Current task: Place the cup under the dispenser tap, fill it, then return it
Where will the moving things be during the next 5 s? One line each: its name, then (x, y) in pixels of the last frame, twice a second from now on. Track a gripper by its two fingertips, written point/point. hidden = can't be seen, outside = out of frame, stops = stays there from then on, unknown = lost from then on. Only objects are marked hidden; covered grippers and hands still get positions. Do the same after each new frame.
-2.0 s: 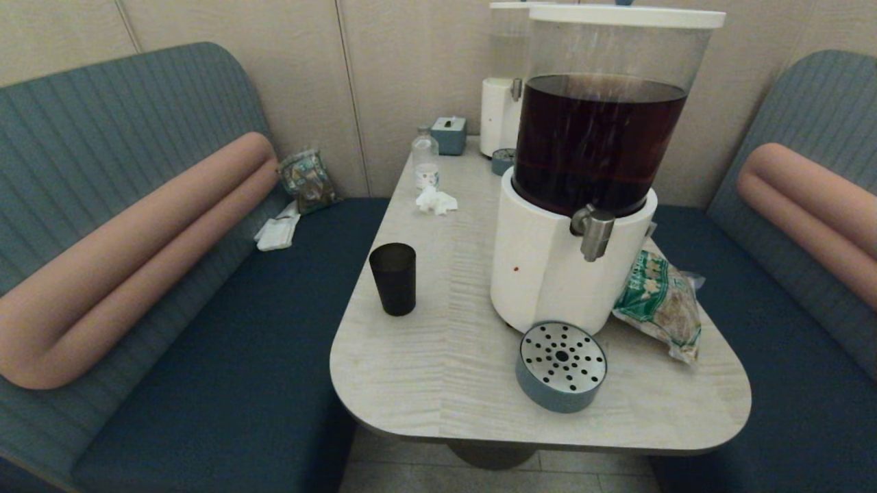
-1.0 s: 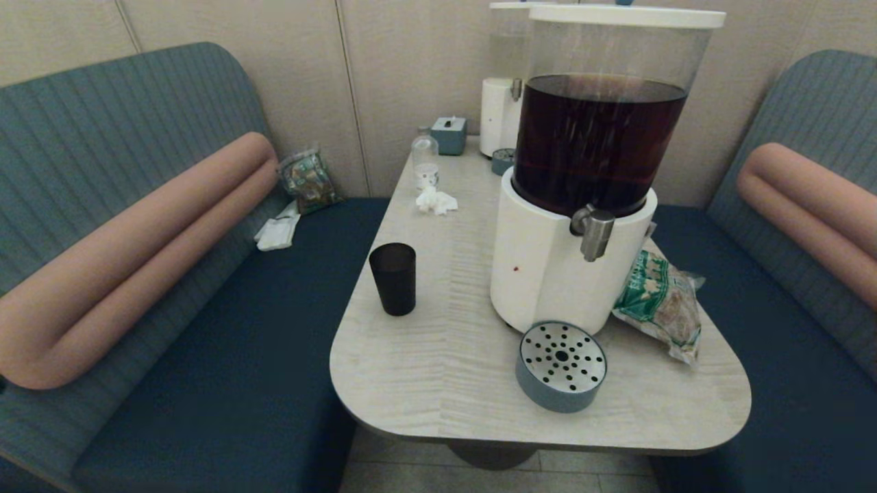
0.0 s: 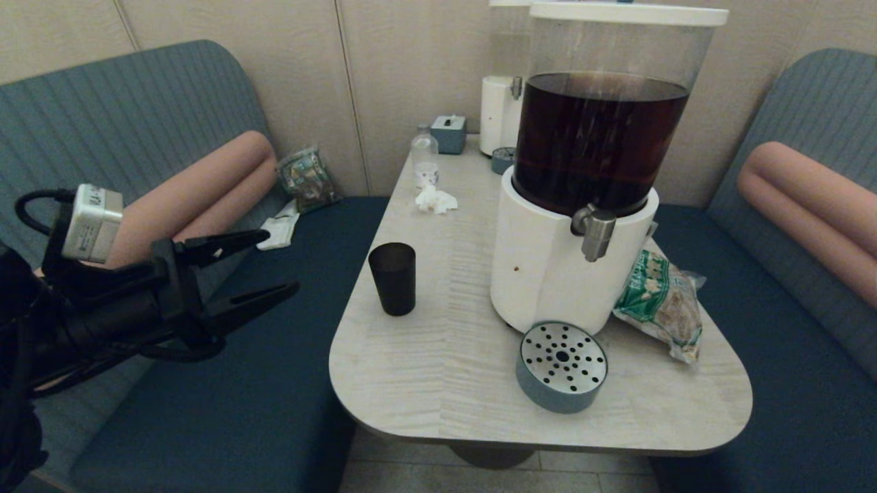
left gripper: (270, 234)/(299, 286) (285, 256)/(304, 298) (330, 270)/(346, 307) (362, 272)/(379, 307) (378, 265)/(392, 302) (393, 262)/(412, 294) (404, 259)/(426, 288) (403, 259)/(425, 284) (407, 263)/(422, 278) stops

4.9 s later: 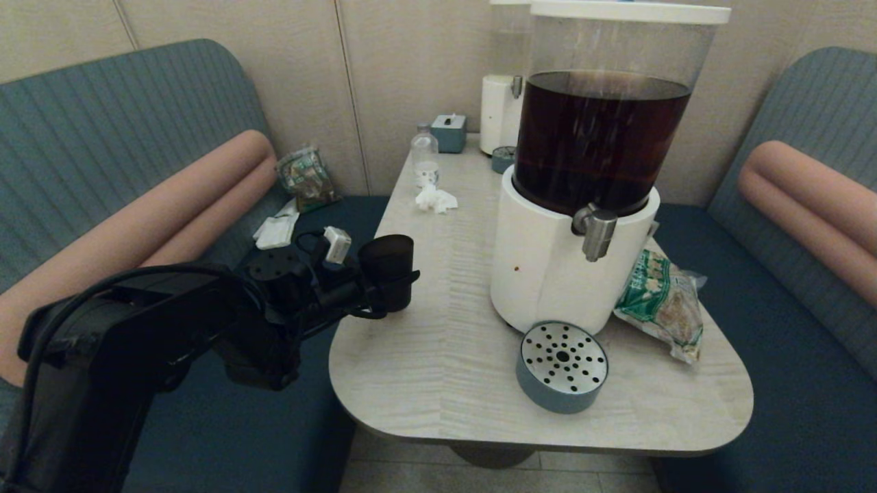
black plastic cup: (388, 273) (393, 270) (439, 283) (489, 290) (528, 292) (543, 307) (552, 314) (559, 315) (564, 318) stops
left gripper: (404, 259)/(421, 273) (412, 258)/(428, 273) (463, 271)/(480, 288) (514, 279)/(532, 297) (555, 279)/(573, 297) (569, 293)/(588, 312) (575, 301)/(595, 320) (577, 301)/(599, 328) (572, 296)/(608, 338) (570, 294)/(612, 341) (565, 296)/(606, 343)

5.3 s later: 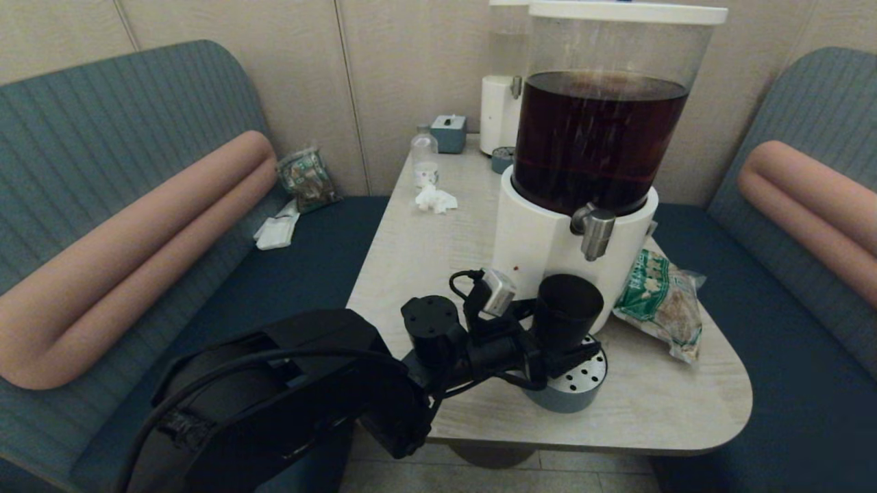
left gripper: (560, 297)/(602, 345) (554, 298)/(596, 346) (548, 304)/(591, 353) (539, 317)/(582, 368) (524, 327)/(569, 380) (489, 327)/(529, 373) (458, 323)/(489, 360) outside outside outside outside

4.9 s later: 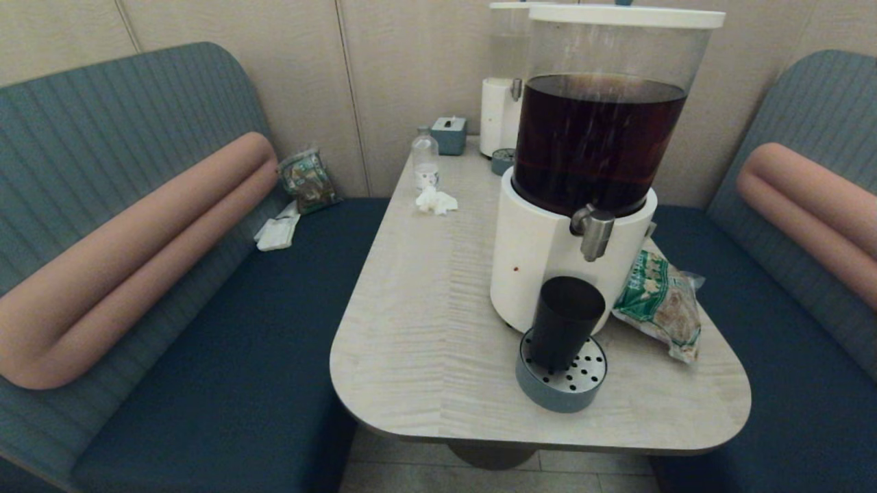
right gripper: outside outside outside (777, 220)/(780, 212) (729, 240)/(728, 230) (747, 207)/(748, 200) outside outside outside outside outside

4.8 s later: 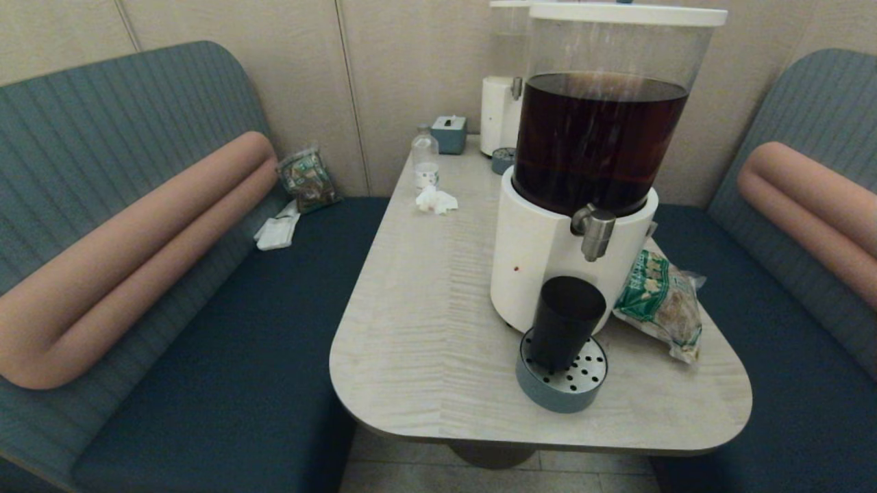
right gripper: outside (812, 236)/(814, 229) (734, 209)/(736, 204) (689, 215)/(690, 211) (645, 210)/(647, 207) (623, 211)/(624, 207) (600, 212)/(602, 208) (594, 211)/(595, 207) (588, 209)/(589, 205) stops

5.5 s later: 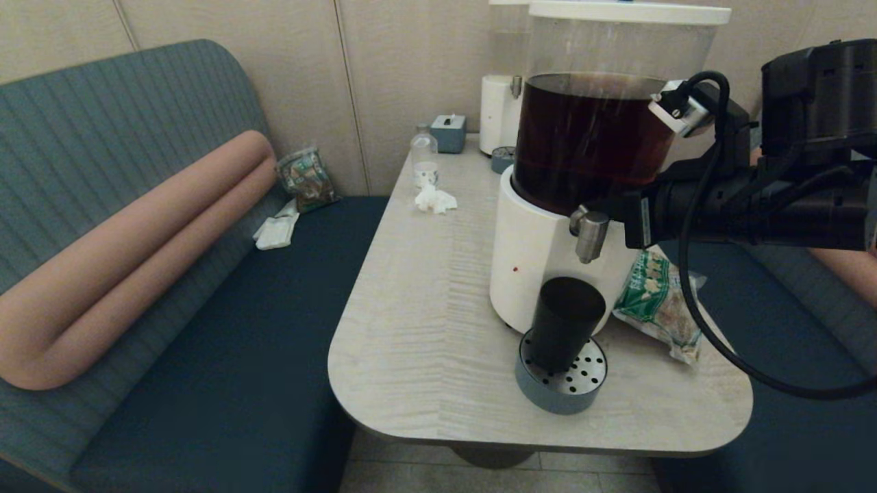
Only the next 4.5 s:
right gripper: (580, 210)/(581, 205) (595, 213)/(596, 209) (609, 217)/(611, 213) (624, 219)/(625, 215) (630, 196)/(633, 190) (626, 205)/(629, 199) (614, 218)/(617, 211) (606, 211)/(609, 203) (599, 208)/(601, 202) (593, 210)/(596, 203)

